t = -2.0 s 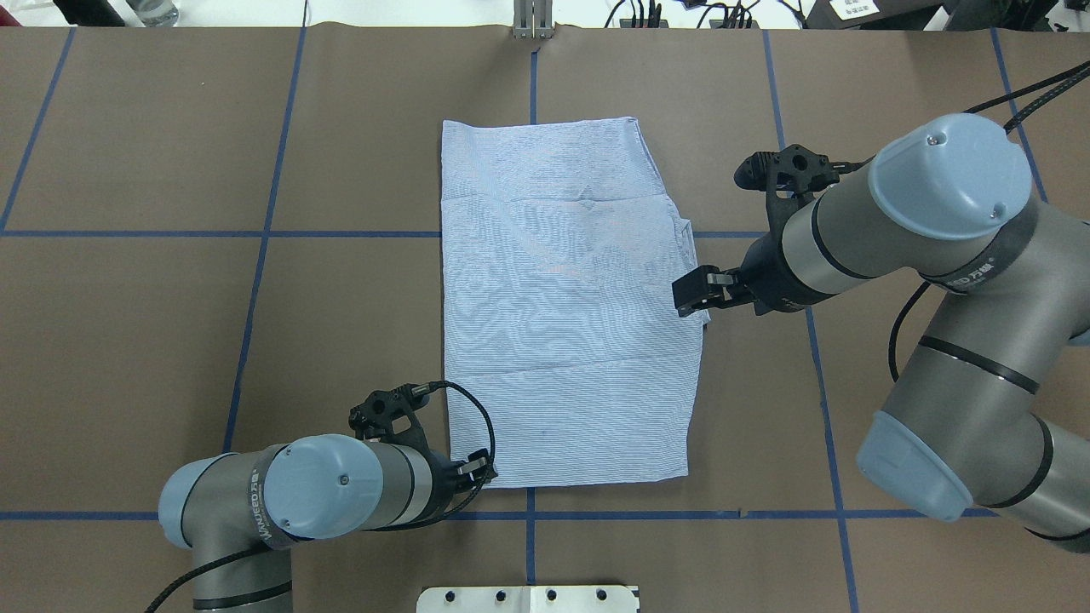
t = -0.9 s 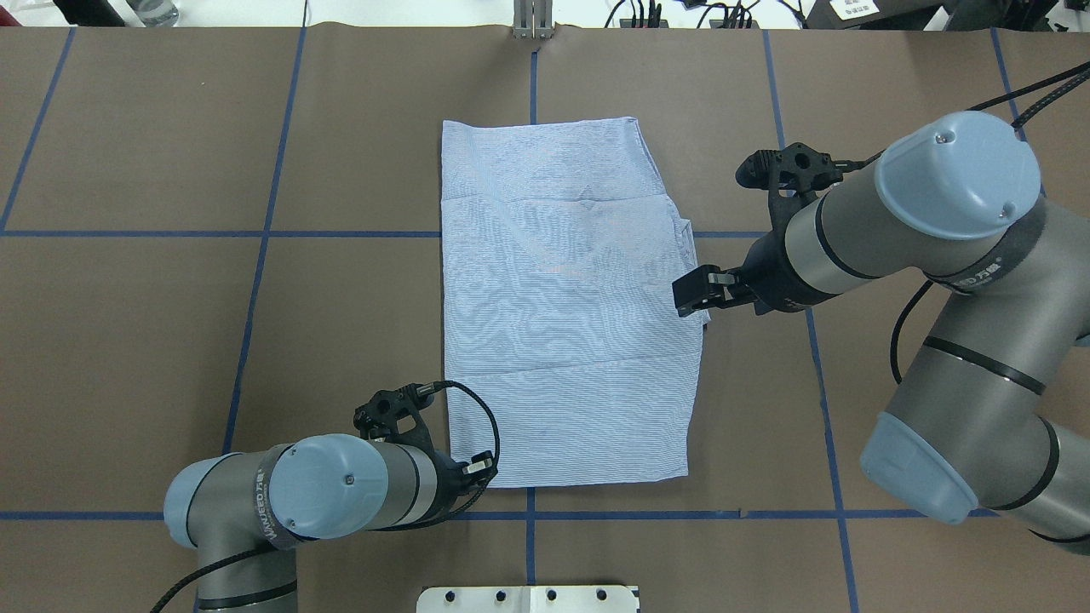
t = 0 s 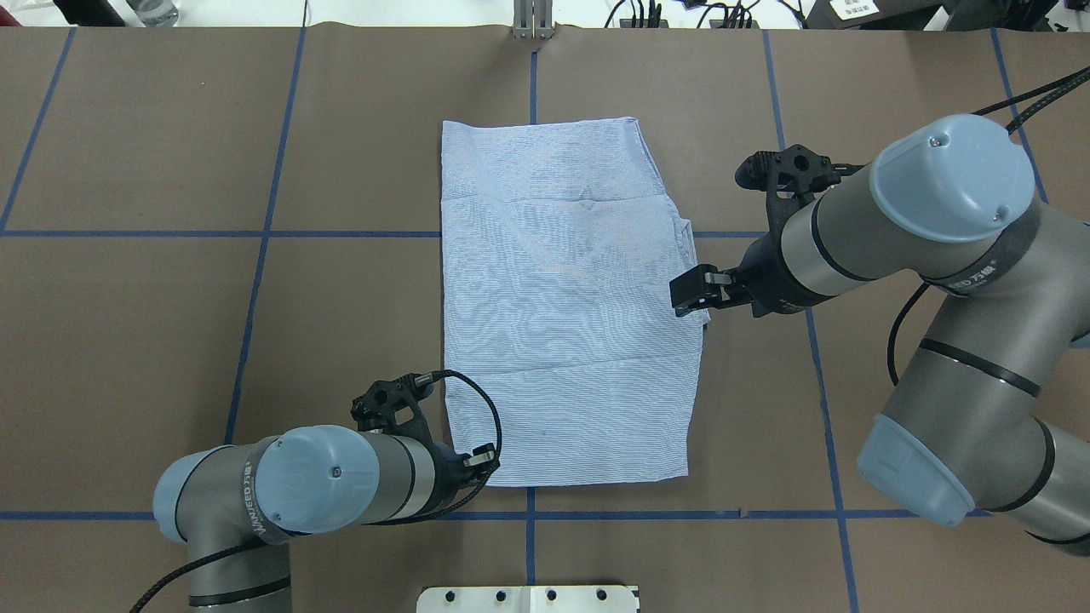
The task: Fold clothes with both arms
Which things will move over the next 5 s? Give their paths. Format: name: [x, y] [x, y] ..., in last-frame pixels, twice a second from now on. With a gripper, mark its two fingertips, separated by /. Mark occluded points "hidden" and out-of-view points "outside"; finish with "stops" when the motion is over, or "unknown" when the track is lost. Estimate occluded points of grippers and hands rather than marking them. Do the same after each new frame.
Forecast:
light blue striped shirt: [569, 301] [569, 301] [569, 301] [569, 301] [569, 301] [569, 301] [569, 301] [569, 301] [569, 305] [570, 324] [572, 343]
robot's left gripper: [477, 473]/[478, 472] [472, 455]/[473, 455] [469, 452]/[470, 452] [470, 453]/[471, 452] [469, 448]/[470, 448] [470, 447]/[471, 446] [469, 446]/[470, 446] [468, 445]/[469, 444] [467, 440]/[468, 440] [472, 437]/[473, 437] [463, 451]/[464, 451]
robot's right gripper: [677, 310]/[748, 311] [642, 348]/[713, 362] [617, 405]/[684, 428] [619, 430]/[683, 460] [629, 442]/[689, 479] [632, 453]/[690, 489] [634, 453]/[689, 488] [643, 454]/[679, 477] [659, 452]/[661, 454] [655, 448]/[657, 450] [650, 475]/[652, 476]

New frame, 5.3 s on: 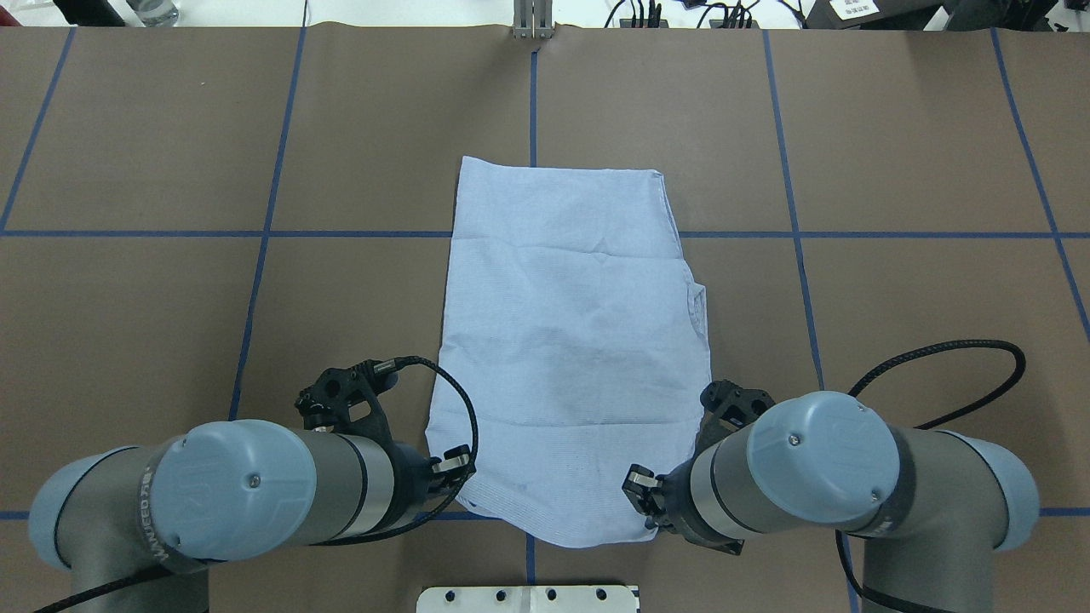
light blue striped shirt: [572, 354] [580, 405] [578, 417] [573, 395] [571, 375] [571, 361] [571, 351] [572, 328] [574, 316] stops
robot's left gripper: [451, 479]/[452, 479] [416, 545]/[418, 545] [415, 568]/[416, 568] [427, 454]/[429, 453] [456, 332]/[458, 332] [474, 280]/[475, 280] [489, 245]/[490, 245] [498, 216]/[499, 216] [512, 206]/[513, 205] [505, 208]/[519, 199] [471, 195]/[519, 163]
robot's right gripper: [652, 517]/[654, 519] [674, 587]/[676, 589] [679, 564]/[681, 565] [660, 505]/[663, 507] [647, 396]/[649, 398] [660, 329]/[662, 331] [661, 304]/[663, 305] [657, 289]/[659, 290] [659, 270]/[661, 271] [665, 264]/[668, 266] [649, 223]/[695, 257]

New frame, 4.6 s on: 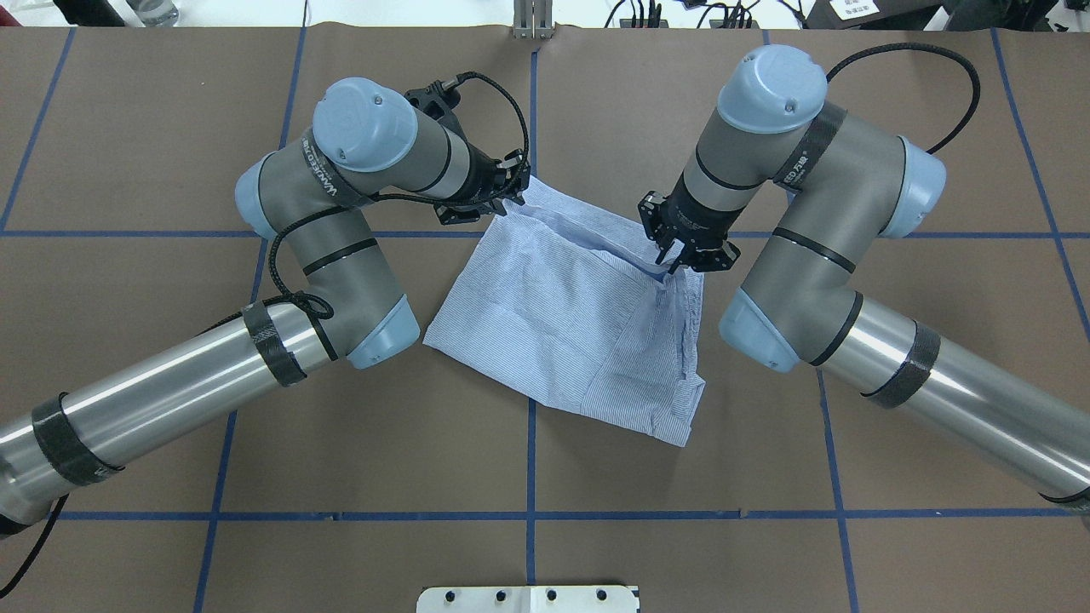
robot's left gripper: [504, 205]/[518, 196] [466, 193]/[517, 159] [387, 198]/[443, 170] [240, 155]/[309, 148] [28, 102]/[104, 121] outside outside outside outside outside outside
robot's right gripper: [662, 259]/[674, 267] [644, 217]/[694, 254] [675, 157]/[734, 196] [817, 126]/[893, 139] [1002, 130]/[1082, 119] outside outside outside outside outside outside

